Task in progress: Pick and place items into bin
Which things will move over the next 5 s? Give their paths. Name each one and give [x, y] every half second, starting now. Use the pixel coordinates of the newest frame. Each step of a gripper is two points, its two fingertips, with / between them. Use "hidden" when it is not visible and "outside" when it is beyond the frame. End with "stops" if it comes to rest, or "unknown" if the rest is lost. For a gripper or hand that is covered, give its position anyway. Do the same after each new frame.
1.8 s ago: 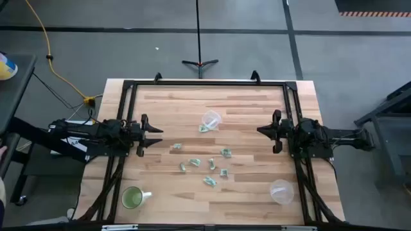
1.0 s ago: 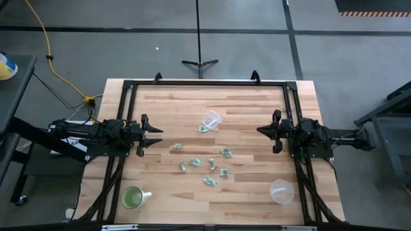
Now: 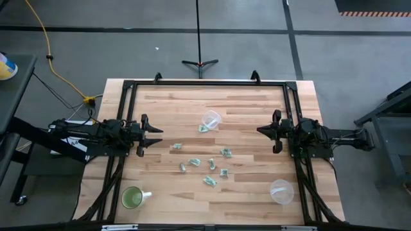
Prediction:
robot's right gripper: [257, 129]/[257, 129] [257, 129]/[257, 129] [257, 129]/[257, 129] [259, 127]/[259, 126] [259, 122]/[259, 122] [253, 131]/[253, 125] [249, 127]/[250, 118] [233, 126]/[235, 117] [225, 146]/[224, 138] [224, 152]/[223, 144] [224, 150]/[224, 144]

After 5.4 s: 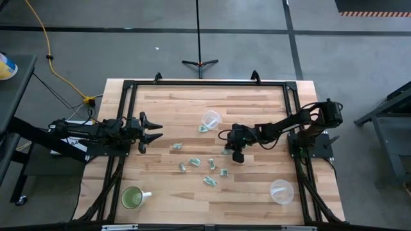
green wrapped candy: [227, 151] [214, 130] [209, 120] stops
robot's right gripper: [223, 148]/[223, 147] [212, 128]/[212, 127] [207, 116]/[207, 116] [208, 117]/[208, 115] [211, 144]/[211, 137] [229, 156]/[229, 149] [231, 155]/[231, 148] [230, 156]/[230, 150] [231, 155]/[231, 152] [241, 155]/[241, 155] [261, 171]/[261, 171]

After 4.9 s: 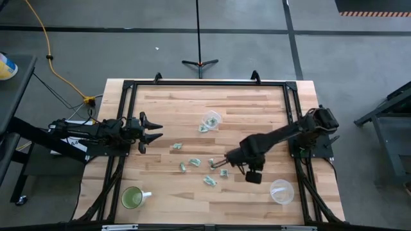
green wrapped candy: [223, 173] [223, 173] [223, 173] [223, 173] hidden [223, 173] hidden hidden hidden [209, 117] hidden
robot's right gripper: [258, 168]/[258, 168] [278, 188]/[278, 188] [279, 193]/[279, 191] [250, 182]/[251, 177] [218, 169]/[220, 159] [223, 177]/[224, 166] [223, 177]/[224, 167] [220, 170]/[220, 169] [206, 132]/[206, 132] [208, 118]/[209, 117] [199, 129]/[200, 121]

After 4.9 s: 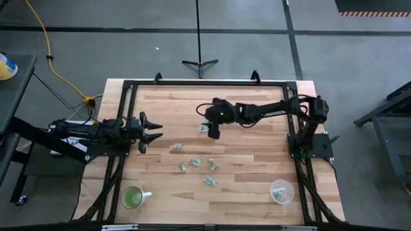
green wrapped candy: [204, 128] [204, 128] [204, 128] [204, 128] [204, 128] [204, 127] [205, 123] [209, 116] hidden hidden [213, 118]
robot's right gripper: [201, 124]/[202, 116] [199, 138]/[199, 130] [198, 135]/[199, 127] [199, 132]/[200, 125] [198, 133]/[199, 127] [199, 132]/[199, 127] [199, 129]/[199, 129] [206, 115]/[206, 115] [209, 114]/[210, 113] [202, 144]/[201, 137] [210, 167]/[209, 159]

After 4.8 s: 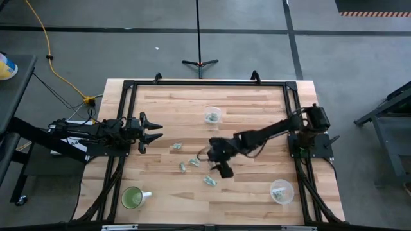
green wrapped candy: [212, 164] [212, 164] hidden hidden hidden hidden hidden hidden hidden [277, 192] [277, 192]
robot's right gripper: [210, 170]/[207, 162] [211, 170]/[210, 160] [211, 169]/[210, 159] [213, 166]/[213, 163] [241, 172]/[241, 172] [268, 186]/[268, 186] [279, 194]/[280, 191] [247, 174]/[249, 167] [214, 184]/[213, 175] [210, 185]/[209, 177] [209, 187]/[208, 181]

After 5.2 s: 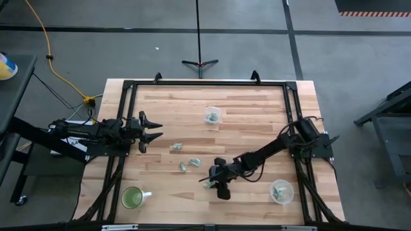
green wrapped candy: [210, 184] [211, 184] hidden hidden hidden hidden [280, 192] stops
robot's right gripper: [212, 187]/[211, 182] [214, 185]/[214, 184] [235, 185]/[235, 185] [271, 190]/[271, 190] [286, 192]/[287, 191] [266, 190]/[269, 184] [211, 175]/[212, 168] [219, 139]/[219, 135] [248, 126]/[249, 125] [260, 127]/[260, 127] [259, 124]/[259, 124]

